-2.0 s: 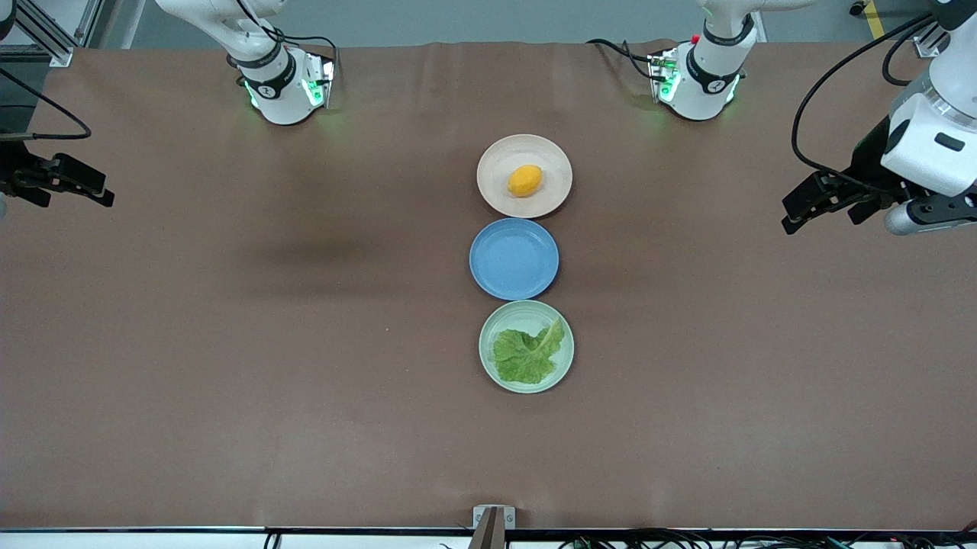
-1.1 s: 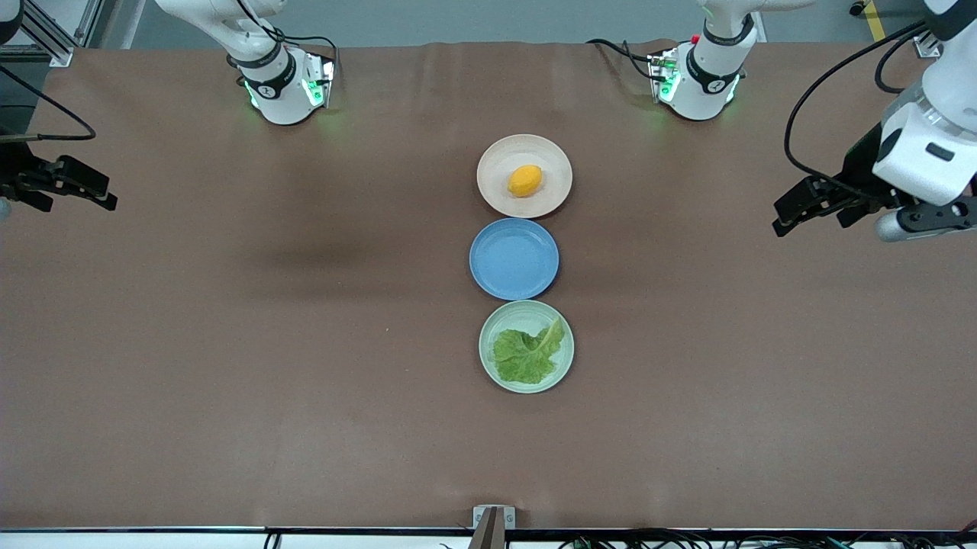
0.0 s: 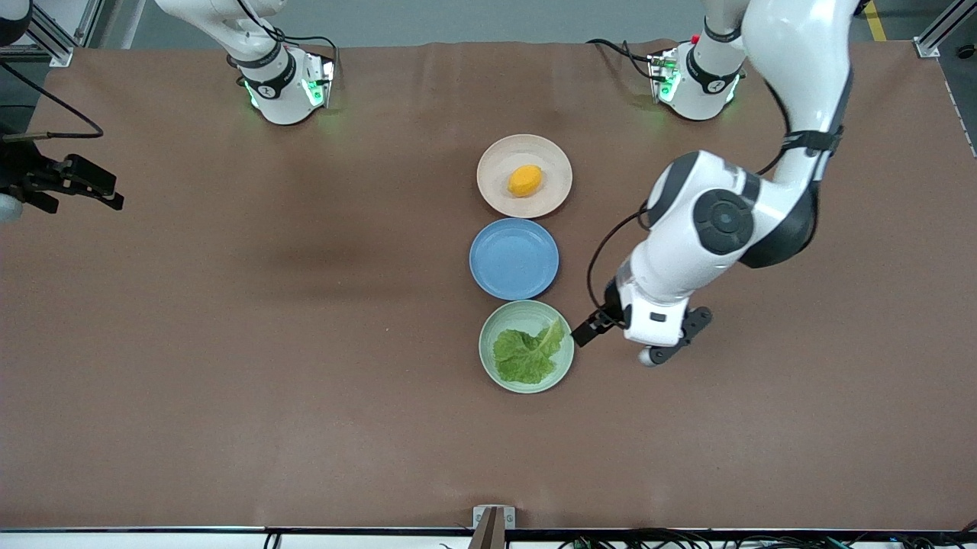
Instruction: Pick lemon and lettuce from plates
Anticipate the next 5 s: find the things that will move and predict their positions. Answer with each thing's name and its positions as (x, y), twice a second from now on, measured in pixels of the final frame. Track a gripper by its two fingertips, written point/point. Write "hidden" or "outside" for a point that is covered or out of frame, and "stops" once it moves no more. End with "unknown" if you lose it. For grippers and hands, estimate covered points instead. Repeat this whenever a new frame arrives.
green lettuce leaf: (527, 354) (527, 354) (527, 354) (527, 354) (528, 354) (530, 354) (530, 351) (550, 343) (626, 330) (677, 306) (688, 293)
robot's left gripper: (578, 339)/(613, 311) (525, 356)/(544, 320) (520, 355)/(535, 319) (513, 354)/(528, 321) (512, 349)/(522, 326) (515, 342)/(518, 335) (513, 341)/(513, 339) (522, 332)/(523, 330) (615, 315)/(617, 313) (659, 294)/(660, 292) (672, 281)/(673, 279)
robot's right gripper: (59, 207)/(119, 204) (58, 207)/(118, 204) (51, 202)/(111, 199) (84, 214)/(140, 212) (223, 176)/(271, 196) (377, 134)/(418, 160) (457, 122)/(489, 148) (487, 147)/(513, 174) (505, 163)/(529, 189) (510, 172)/(533, 197) (510, 173)/(533, 197)

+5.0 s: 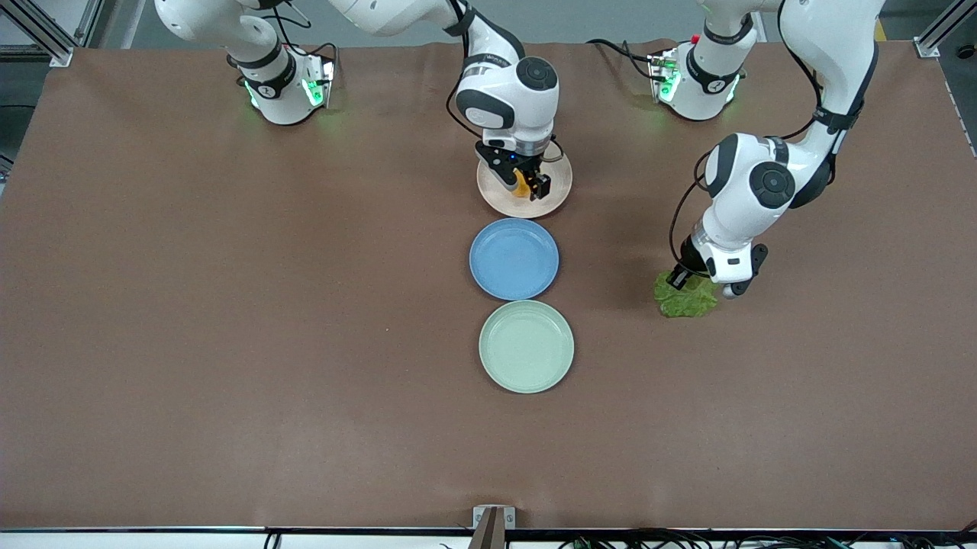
yellow lemon: (524, 183) (524, 186) (511, 193) (440, 227) (368, 261) (330, 276) (306, 287) (282, 297) stops
robot's left gripper: (671, 282)/(672, 280) (683, 276)/(684, 275) (686, 277)/(690, 272) (685, 298)/(706, 277) (697, 290)/(737, 284) (730, 271)/(778, 271) (784, 234)/(840, 233) (811, 216)/(873, 215) (821, 217)/(886, 217) stops
robot's right gripper: (510, 173)/(533, 197) (511, 175)/(530, 195) (512, 185)/(527, 201) (467, 199)/(493, 211) (360, 253)/(390, 258) (267, 291)/(296, 290) (254, 305)/(280, 300) (258, 307)/(282, 301) (261, 308)/(286, 302) (242, 308)/(281, 301) (179, 308)/(227, 302)

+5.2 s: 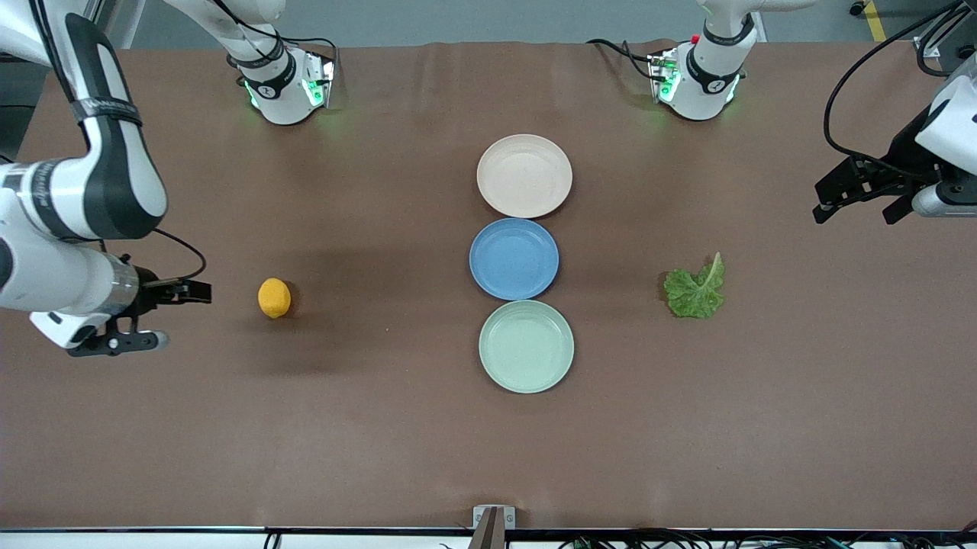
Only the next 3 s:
robot's right gripper: (156, 302)/(206, 297) (89, 278)/(146, 276) (84, 275)/(141, 274) (88, 266)/(144, 263) (68, 251)/(127, 248) (68, 226)/(129, 222) (61, 215)/(121, 212)

